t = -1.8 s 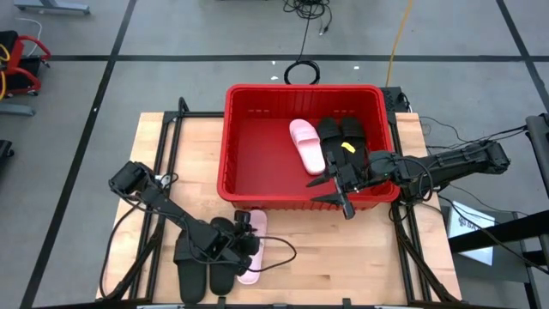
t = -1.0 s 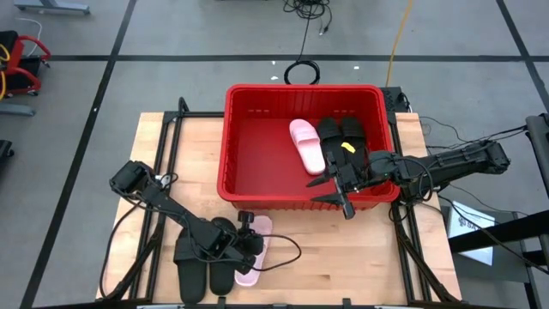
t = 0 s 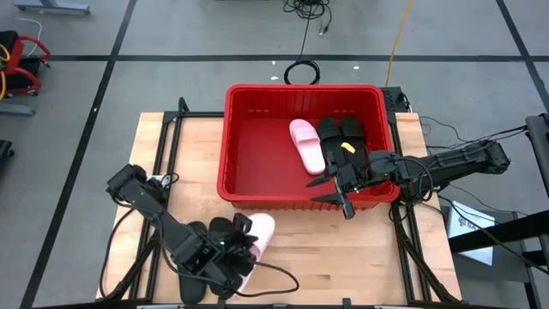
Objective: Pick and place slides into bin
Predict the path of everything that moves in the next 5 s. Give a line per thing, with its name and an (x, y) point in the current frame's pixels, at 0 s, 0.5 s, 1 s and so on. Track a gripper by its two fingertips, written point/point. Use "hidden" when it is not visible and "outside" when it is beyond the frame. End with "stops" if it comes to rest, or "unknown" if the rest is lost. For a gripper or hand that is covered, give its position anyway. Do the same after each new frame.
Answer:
pink slide: (251, 254) (240, 237) (238, 191) (243, 153) (248, 122) (259, 112) (271, 118) (274, 130) (276, 135) stops
left gripper: (256, 240)/(253, 248) (249, 222)/(245, 230) (243, 172)/(240, 179) (249, 133)/(247, 141) (252, 102)/(249, 108) (262, 94)/(258, 100) (273, 104)/(269, 108) (277, 117)/(273, 121) (277, 123)/(273, 127) stops
right gripper: (306, 185)/(311, 199) (306, 185)/(311, 199) (306, 185)/(311, 199) (308, 156)/(306, 172) (324, 128)/(319, 142) (332, 110)/(325, 123) (337, 104)/(329, 116) (340, 102)/(331, 113) (335, 105)/(327, 116) stops

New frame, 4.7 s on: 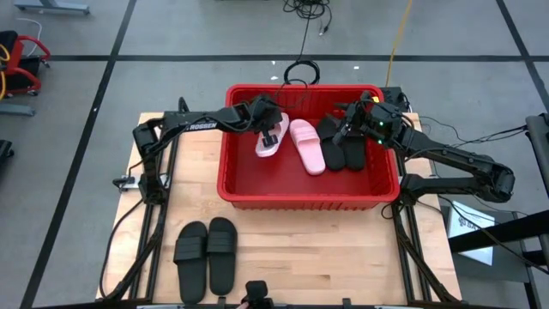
right gripper: (333, 105)/(325, 116) (333, 105)/(325, 116) (333, 105)/(325, 116) (331, 108)/(323, 120) (328, 113)/(321, 126) (323, 118)/(317, 132) (316, 126)/(314, 141) (313, 132)/(312, 146) (312, 133)/(311, 148) stops

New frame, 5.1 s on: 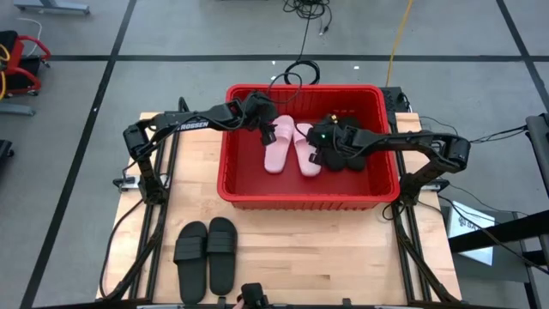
left gripper: (276, 119)/(268, 130) (277, 121)/(269, 131) (276, 120)/(268, 130) (273, 118)/(265, 128) (257, 111)/(250, 124) (240, 110)/(234, 126) (236, 131)/(231, 152) (227, 168)/(223, 191) (220, 205)/(206, 230) (208, 232)/(194, 253) (187, 244)/(181, 262)
right gripper: (309, 135)/(308, 148) (307, 129)/(307, 141) (307, 130)/(307, 143) (307, 130)/(307, 144) (312, 125)/(310, 139) (318, 120)/(312, 134) (308, 132)/(305, 145) (299, 173)/(302, 186) (294, 197)/(298, 211) stops

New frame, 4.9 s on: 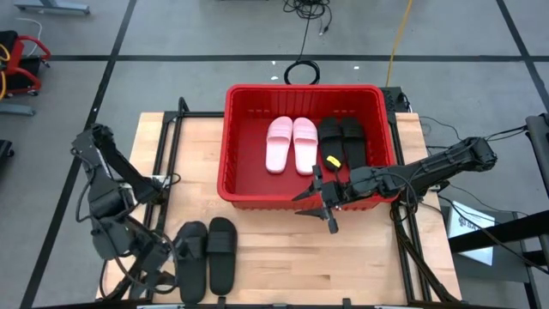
left gripper: (187, 244)/(178, 263) (189, 244)/(193, 259) (190, 245)/(209, 255) (188, 259)/(209, 263) (181, 261)/(203, 264) (180, 254)/(201, 258) (181, 251)/(199, 254) (183, 249)/(198, 251) (188, 245)/(197, 247) stops

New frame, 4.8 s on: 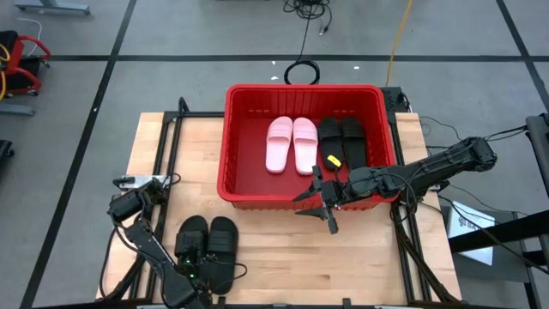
black slide: (191, 256) (192, 256) (193, 257) (192, 258) (195, 260) (206, 247) (223, 214) (226, 178) (234, 145) (246, 121) (257, 118)
left gripper: (188, 244)/(195, 245) (189, 244)/(195, 246) (189, 245)/(196, 247) (188, 245)/(194, 248) (191, 246)/(196, 251) (201, 235)/(206, 240) (218, 203)/(221, 210) (222, 166)/(224, 173) (233, 130)/(233, 138) (247, 104)/(244, 111) (258, 102)/(253, 107)
right gripper: (292, 200)/(295, 213) (292, 200)/(295, 213) (292, 200)/(295, 213) (292, 200)/(295, 213) (291, 198)/(294, 211) (292, 193)/(294, 206) (294, 185)/(295, 197) (302, 167)/(301, 180) (312, 142)/(308, 153) (322, 119)/(317, 130) (324, 108)/(318, 119)

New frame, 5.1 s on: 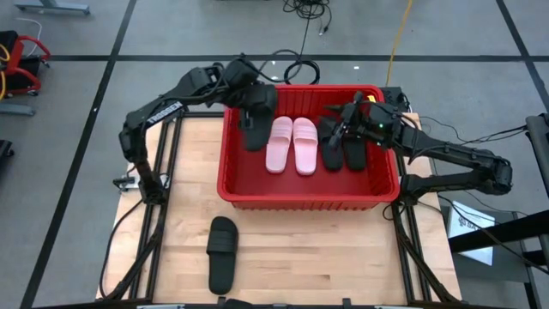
black slide: (259, 118) (258, 129) (254, 143) (260, 144) (262, 143) (262, 144) (262, 144) (260, 144) (257, 142) stops
left gripper: (260, 103)/(255, 107) (260, 113)/(255, 118) (261, 120)/(249, 126) (257, 116)/(242, 122) (261, 124)/(245, 130) (265, 129)/(250, 138) (266, 131)/(255, 143) (268, 131)/(259, 145) (268, 130)/(261, 144) stops

